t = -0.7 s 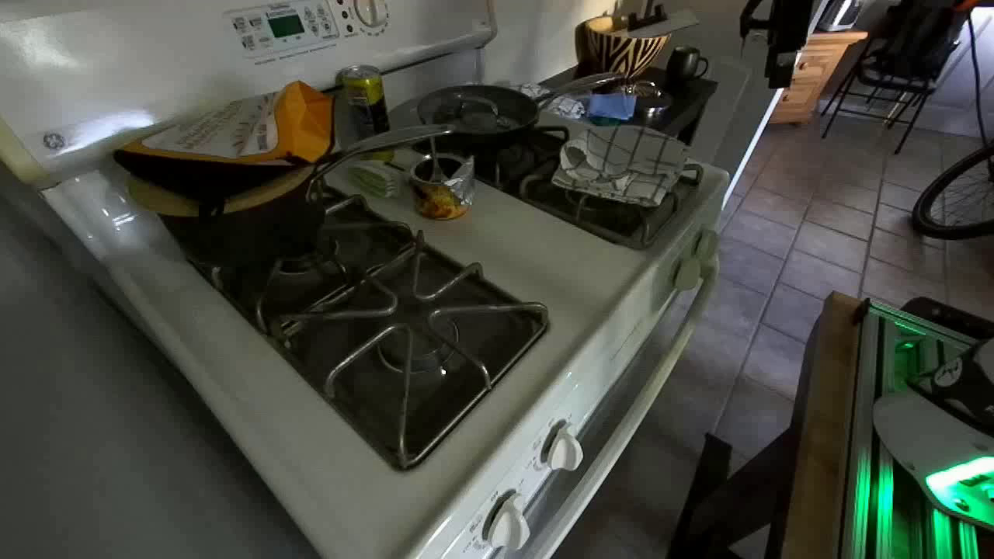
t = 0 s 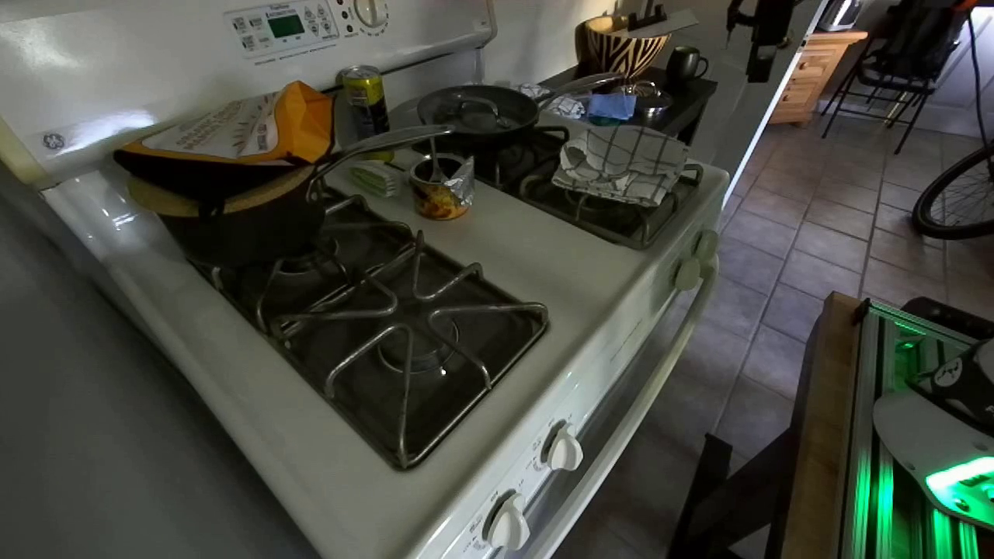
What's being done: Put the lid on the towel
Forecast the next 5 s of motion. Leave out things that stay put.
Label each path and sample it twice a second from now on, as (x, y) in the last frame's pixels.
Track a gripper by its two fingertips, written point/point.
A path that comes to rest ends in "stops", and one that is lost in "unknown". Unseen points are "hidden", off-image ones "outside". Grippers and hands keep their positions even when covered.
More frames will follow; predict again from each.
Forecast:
glass lid: (478, 110) (478, 110) (478, 110) (478, 110) (478, 110) (478, 110) (478, 110) (478, 110) (481, 108) (501, 95) (536, 87)
black robot gripper: (753, 81)/(761, 81) (667, 69)/(679, 67) (582, 57)/(597, 53) (500, 49)/(519, 42) (478, 87)/(499, 74) (473, 119)/(494, 106) (479, 123)/(497, 111) (485, 122)/(495, 114) (492, 118)/(497, 114) (513, 96)/(517, 92) (549, 80)/(554, 77)

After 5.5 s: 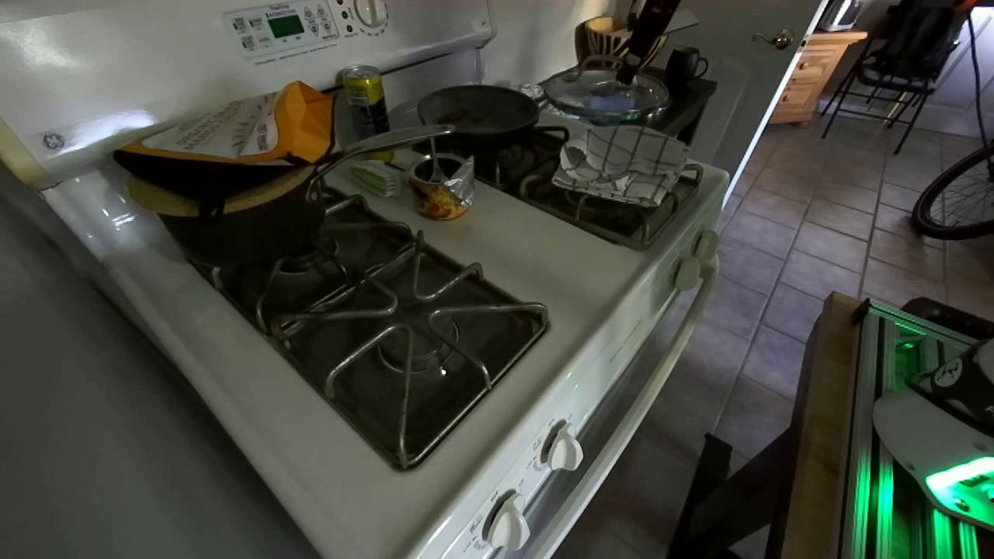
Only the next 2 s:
glass lid: (606, 93) (628, 116) (623, 137) (611, 152) (601, 158)
black robot gripper: (623, 84)/(627, 81) (645, 110)/(649, 107) (638, 131)/(643, 128) (624, 147)/(629, 144) (613, 154)/(618, 151)

